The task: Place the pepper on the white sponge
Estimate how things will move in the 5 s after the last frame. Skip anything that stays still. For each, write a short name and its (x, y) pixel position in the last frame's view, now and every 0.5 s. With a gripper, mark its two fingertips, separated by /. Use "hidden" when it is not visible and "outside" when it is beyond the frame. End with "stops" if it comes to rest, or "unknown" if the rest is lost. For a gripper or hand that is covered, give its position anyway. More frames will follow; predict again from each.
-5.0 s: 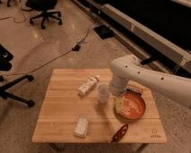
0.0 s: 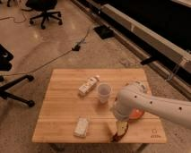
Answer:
robot's right gripper: (116, 133)/(107, 111) (116, 135)/(106, 113) (115, 136)/(106, 115) (114, 138)/(105, 116) (114, 140)/(105, 117) (114, 141)/(104, 118) (113, 141)/(103, 119) (112, 142)/(103, 120) (111, 142)/(102, 121) stops

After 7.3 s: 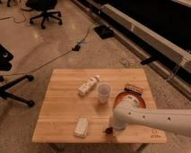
dark red pepper: (115, 128) (109, 124) (103, 120) (97, 116) (95, 112) (93, 110) (91, 109) (89, 112) (85, 116) (81, 121) (78, 124)
robot's right gripper: (108, 130)/(107, 128) (103, 126)/(101, 124) (95, 121)/(93, 119) (91, 119)/(89, 117) (91, 114)/(89, 112) (91, 114)/(87, 111) (90, 114)/(86, 110) (87, 118)/(83, 114) (83, 123)/(79, 120) (78, 128)/(73, 125) (81, 132)/(66, 125)

